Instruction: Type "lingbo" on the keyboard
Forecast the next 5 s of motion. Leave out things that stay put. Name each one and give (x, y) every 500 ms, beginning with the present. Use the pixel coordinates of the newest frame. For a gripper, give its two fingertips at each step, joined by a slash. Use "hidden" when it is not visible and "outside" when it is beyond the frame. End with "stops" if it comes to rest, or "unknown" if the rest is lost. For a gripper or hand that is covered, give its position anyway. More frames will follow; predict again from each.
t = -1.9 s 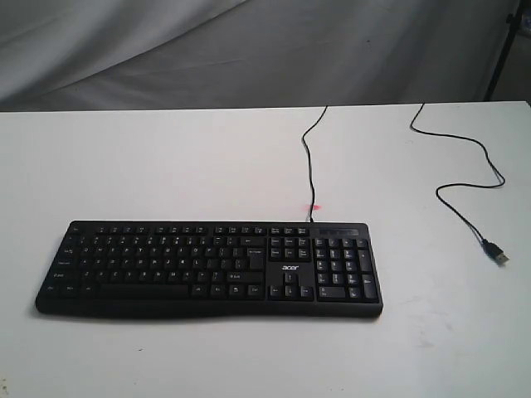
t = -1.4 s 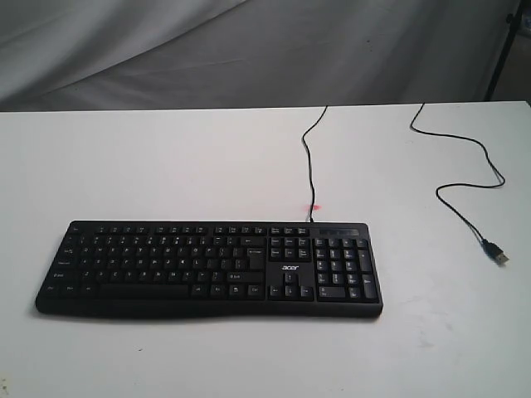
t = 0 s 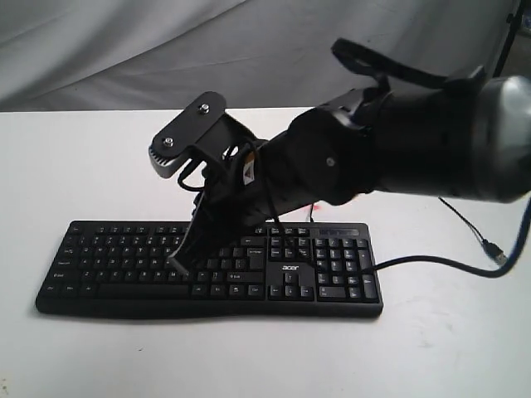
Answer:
robot's right gripper: (200, 217)/(200, 217) (172, 241)/(172, 241) (182, 255)/(182, 255) (189, 255)/(189, 255) (192, 256)/(192, 256) (192, 256)/(192, 256) (185, 242)/(185, 242) (176, 239)/(176, 239) (177, 243)/(177, 243) (178, 248)/(178, 248) (173, 235)/(173, 235)

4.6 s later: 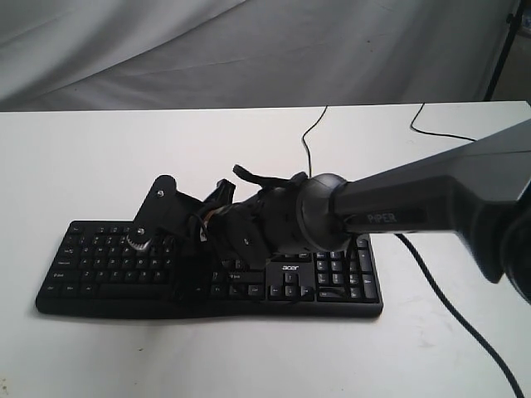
robot's right gripper: (178, 247)/(178, 247) (172, 235)/(172, 235) (151, 256)/(151, 256) (149, 265)/(149, 265) (151, 268)/(151, 268) (153, 274)/(153, 274) (148, 265)/(148, 265) (135, 261)/(135, 261) (135, 261)/(135, 261) (133, 257)/(133, 257) (129, 259)/(129, 259)

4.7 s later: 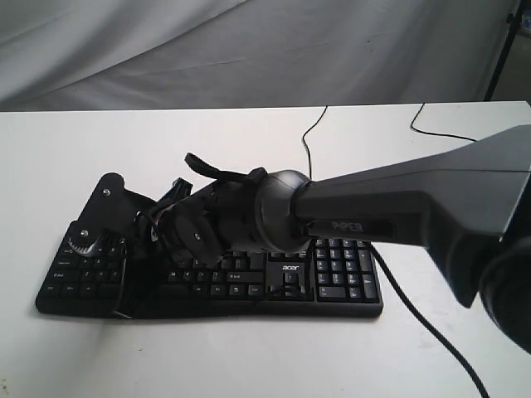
robot's right gripper: (131, 253)/(131, 253) (126, 264)/(126, 264) (132, 265)/(132, 265) (135, 269)/(135, 269) (138, 274)/(138, 274) (169, 244)/(169, 244) (191, 234)/(191, 234) (191, 239)/(191, 239) (189, 241)/(189, 241) (192, 249)/(192, 249) (191, 246)/(191, 246)

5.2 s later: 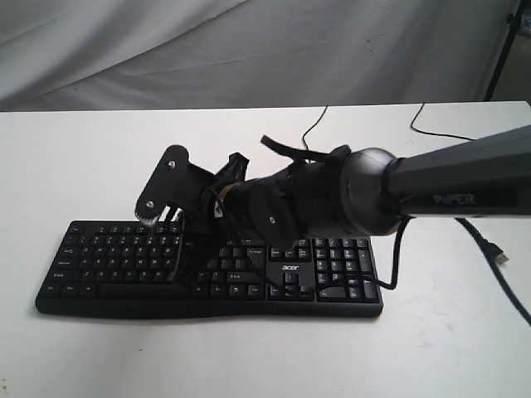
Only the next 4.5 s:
robot's right gripper: (183, 222)/(183, 222) (211, 203)/(211, 203) (356, 173)/(356, 173) (446, 185)/(446, 185) outside outside outside outside stops

